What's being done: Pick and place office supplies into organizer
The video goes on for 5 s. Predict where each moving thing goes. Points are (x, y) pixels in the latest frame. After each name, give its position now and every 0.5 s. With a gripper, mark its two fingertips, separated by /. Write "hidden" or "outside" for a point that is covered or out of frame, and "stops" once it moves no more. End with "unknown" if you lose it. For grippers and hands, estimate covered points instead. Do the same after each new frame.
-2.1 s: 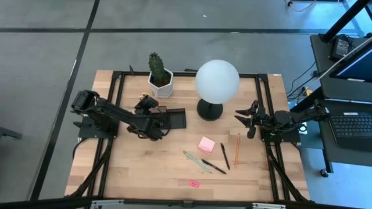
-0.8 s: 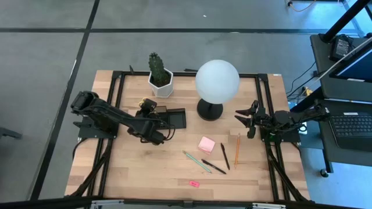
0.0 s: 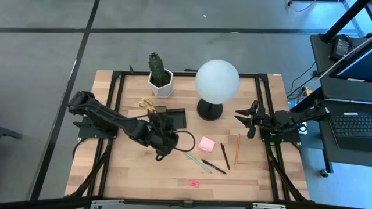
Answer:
mint green pen: (197, 162) (197, 162) (197, 162) (197, 162) (200, 160) (199, 159) (196, 160) (191, 158) (187, 157) (185, 156) (182, 156)
robot's left gripper: (177, 130)/(176, 136) (187, 147)/(185, 151) (188, 151)/(187, 155) (185, 150)/(183, 154) (183, 154)/(183, 154) (182, 155)/(182, 155) (178, 155)/(178, 155) (173, 154)/(173, 155) (165, 154)/(165, 155) (165, 153)/(165, 157) (165, 154)/(165, 159)

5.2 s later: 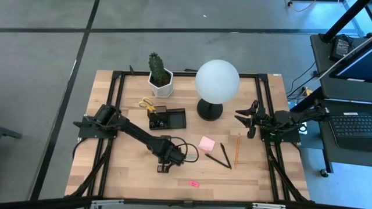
mint green pen: (181, 156) (183, 156) (183, 156) (183, 155) (183, 155) (183, 152) (183, 150) (182, 150) (181, 148) (173, 134) (162, 119)
robot's left gripper: (165, 155)/(165, 158) (165, 156)/(165, 160) (169, 155)/(169, 158) (168, 154)/(168, 157) (168, 152)/(168, 155) (167, 153)/(167, 155) (168, 154)/(168, 154) (168, 155)/(168, 155) (169, 151)/(169, 152) (162, 135)/(162, 136) (150, 119)/(150, 119)

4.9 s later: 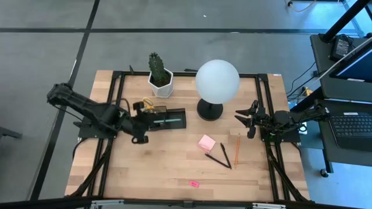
mint green pen: (166, 121) (154, 114) (153, 112) (152, 111) hidden hidden hidden (154, 109) stops
robot's left gripper: (154, 122)/(154, 122) (143, 113)/(143, 114) (140, 112)/(140, 112) (142, 107)/(142, 108) (145, 108)/(145, 108) (147, 103)/(147, 106) (145, 101)/(146, 105) (162, 109)/(162, 113) (187, 145)/(185, 151) (202, 167)/(199, 176) (202, 181)/(200, 189)

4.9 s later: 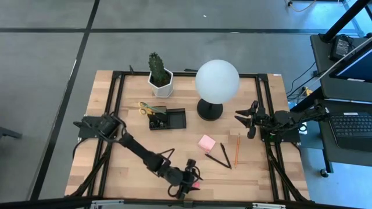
pink eraser: (194, 184) (194, 184) (194, 184) (194, 184) (193, 181) (187, 158) (176, 135) (165, 125) (160, 121) stops
robot's left gripper: (203, 180)/(200, 189) (200, 181)/(197, 189) (197, 182)/(196, 188) (195, 183)/(194, 188) (196, 182)/(196, 184) (192, 157)/(192, 159) (180, 131)/(180, 134) (167, 124)/(167, 127) (162, 120)/(163, 122) stops

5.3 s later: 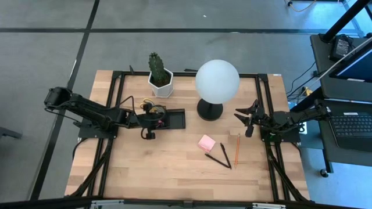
robot's left gripper: (162, 119)/(162, 123) (169, 116)/(170, 120) (171, 121)/(172, 124) (172, 123)/(172, 126) stops
robot's right gripper: (234, 114)/(235, 110) (234, 114)/(236, 110) (234, 114)/(236, 109) (231, 115)/(232, 111) (223, 127)/(225, 124) (217, 142)/(220, 139) (211, 154)/(213, 150) (211, 154)/(213, 150) (208, 158)/(211, 150) (209, 161)/(212, 154) (207, 162)/(210, 155)

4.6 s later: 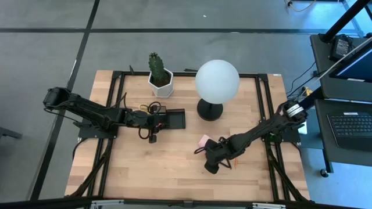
black pen: (217, 161) (217, 161) (217, 161) (217, 160) (216, 160) (204, 151) (186, 137) (167, 123) (157, 112) (154, 109) (154, 109)
robot's left gripper: (169, 124)/(169, 127) (169, 124)/(169, 127) (169, 124)/(169, 127) (169, 124)/(169, 127) (169, 124)/(169, 127) (169, 124)/(169, 127) (165, 119)/(165, 122) (149, 109)/(149, 113) stops
robot's right gripper: (208, 161)/(211, 155) (207, 162)/(210, 155) (209, 159)/(210, 156) (210, 158)/(211, 156) (208, 158)/(209, 157) (207, 158)/(207, 157) (189, 153)/(189, 152) (164, 126)/(164, 126) (155, 107)/(155, 106) (147, 108)/(147, 107) (151, 107)/(151, 107)

